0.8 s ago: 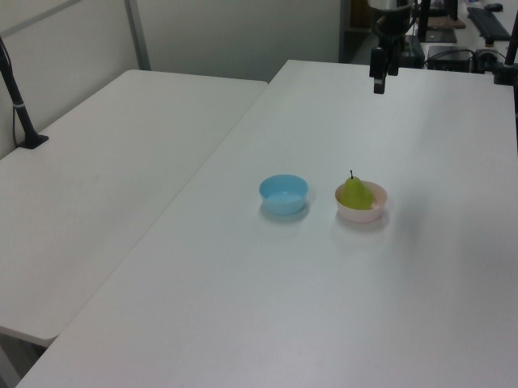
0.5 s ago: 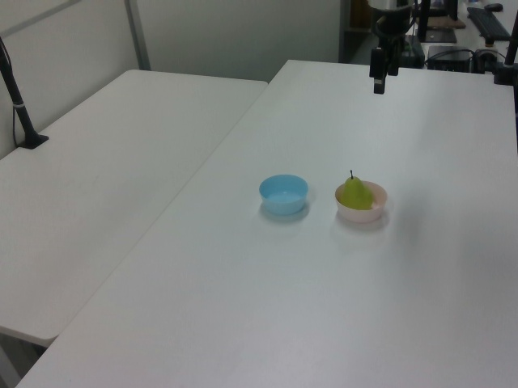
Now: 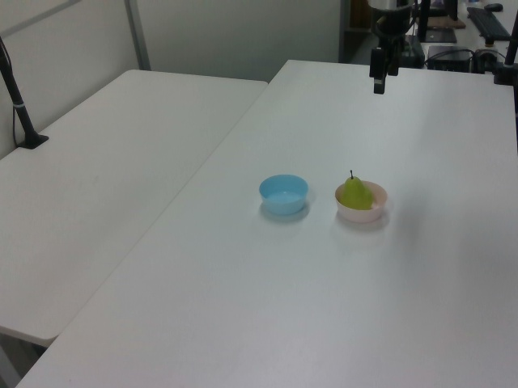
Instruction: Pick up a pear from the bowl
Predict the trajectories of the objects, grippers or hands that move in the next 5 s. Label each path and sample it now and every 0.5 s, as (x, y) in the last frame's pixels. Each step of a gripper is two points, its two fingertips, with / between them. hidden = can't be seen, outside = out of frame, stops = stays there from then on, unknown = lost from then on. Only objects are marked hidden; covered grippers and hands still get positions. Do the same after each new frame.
green pear: (356, 196) (356, 196) (356, 196) (356, 196) (356, 196) (356, 197) (355, 195) (361, 166) (366, 123) (365, 111) (363, 132)
black robot gripper: (379, 92)/(393, 74) (377, 103)/(388, 83) (371, 136)/(377, 114) (364, 171)/(365, 146) (361, 195)/(359, 170) (362, 204)/(359, 186) (362, 202)/(359, 186) (367, 172)/(366, 157) (373, 129)/(371, 116) (371, 117)/(369, 106) (367, 137)/(366, 127)

